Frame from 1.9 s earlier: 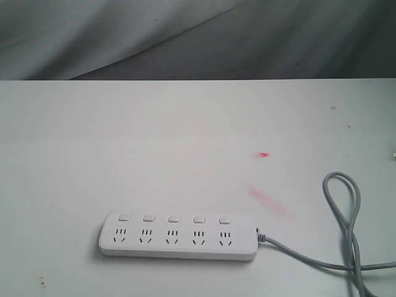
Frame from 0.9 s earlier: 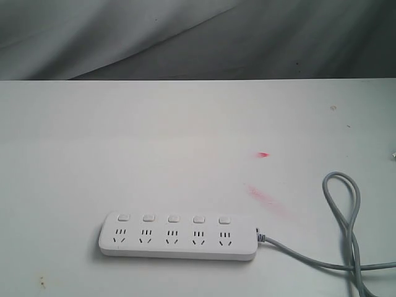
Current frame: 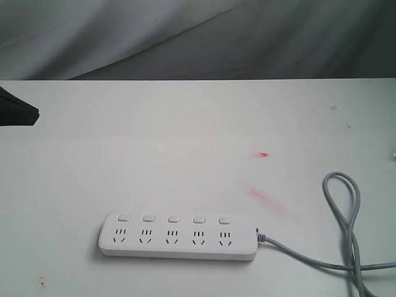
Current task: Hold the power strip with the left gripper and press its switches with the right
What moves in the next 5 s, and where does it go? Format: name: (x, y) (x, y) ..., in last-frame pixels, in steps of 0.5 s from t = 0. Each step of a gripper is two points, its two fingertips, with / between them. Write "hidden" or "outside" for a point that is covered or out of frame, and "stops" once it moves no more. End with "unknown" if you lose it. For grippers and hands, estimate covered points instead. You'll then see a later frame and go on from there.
robot's left gripper: (40, 118)/(40, 119) (43, 116)/(43, 116) (69, 160)/(62, 183) (108, 181)/(83, 234) (129, 206)/(111, 254) (126, 212)/(114, 246) stops

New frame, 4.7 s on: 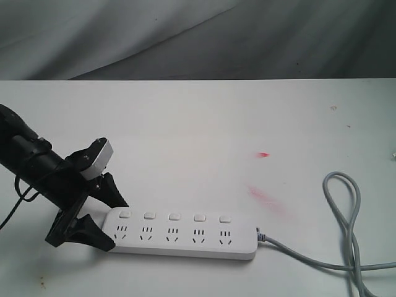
robot's right gripper: outside outside (309, 2)/outside (245, 83)/(271, 57) (163, 175)/(174, 133) (120, 203)/(132, 157) (116, 210)/(129, 165) (120, 211)/(132, 166) (122, 217)/(132, 170) (117, 209)/(129, 161) (142, 186)/(154, 140)

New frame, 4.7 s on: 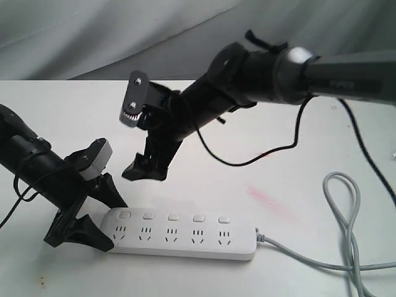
robot's right gripper: (125, 176)/(137, 128) (146, 203)/(157, 157) (143, 206)/(155, 161) (144, 211)/(156, 167) (143, 216)/(157, 171) (148, 215)/(161, 168) (169, 184)/(177, 134) (169, 210)/(176, 159) (168, 214)/(177, 165) (172, 217)/(181, 169) (191, 195)/(200, 146)

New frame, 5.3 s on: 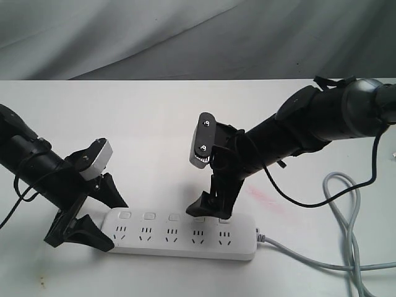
robot's right gripper: (189, 211)/(197, 162) (194, 215)/(203, 167) (196, 217)/(207, 169) (196, 194)/(210, 145) (215, 206)/(230, 160) (220, 214)/(236, 168) (224, 219)/(242, 174) (217, 215)/(239, 174) outside outside outside

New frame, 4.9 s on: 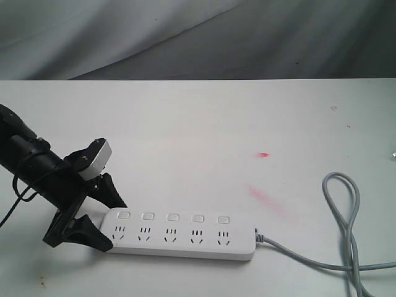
robot's right gripper: outside outside (375, 42)/(375, 42) outside outside outside outside outside outside outside outside

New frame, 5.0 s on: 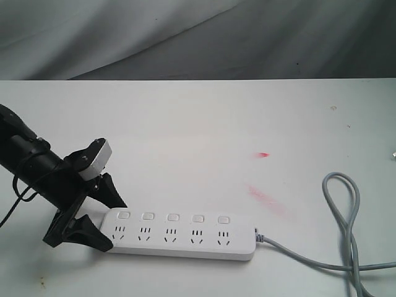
robot's left gripper: (125, 214)/(111, 248) (125, 214)/(111, 248) (125, 214)/(111, 248) (125, 214)/(111, 248) (126, 210)/(115, 252) (122, 131)/(127, 165) outside outside outside outside outside

